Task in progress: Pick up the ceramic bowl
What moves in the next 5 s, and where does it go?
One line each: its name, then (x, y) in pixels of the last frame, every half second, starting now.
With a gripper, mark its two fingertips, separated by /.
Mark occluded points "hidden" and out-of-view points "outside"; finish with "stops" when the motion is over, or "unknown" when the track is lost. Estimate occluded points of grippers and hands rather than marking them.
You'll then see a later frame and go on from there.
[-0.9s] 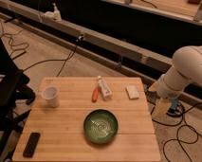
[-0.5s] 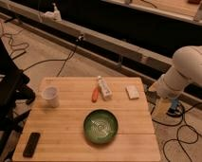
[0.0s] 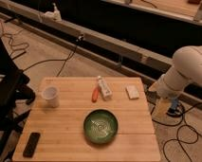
robot's right gripper: (156, 116)/(151, 91) (156, 116)/(151, 91) (156, 116)/(151, 91) (155, 114)/(149, 90) (141, 115)/(135, 91) (123, 112)/(123, 90) (114, 117)/(115, 95) (114, 117)/(115, 94) (110, 122)/(108, 100) (109, 122)/(106, 101) (109, 122)/(106, 102)

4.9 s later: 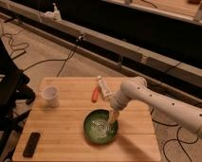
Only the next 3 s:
green ceramic bowl: (101, 127) (101, 128) (102, 130) (104, 131) (108, 127) (106, 118) (104, 112)
robot's right gripper: (109, 122)/(106, 102) (108, 124)/(106, 104) (106, 123)/(105, 111) (107, 119)/(107, 117) (111, 112)/(111, 110) (109, 101)/(109, 100) (107, 93)/(107, 92)

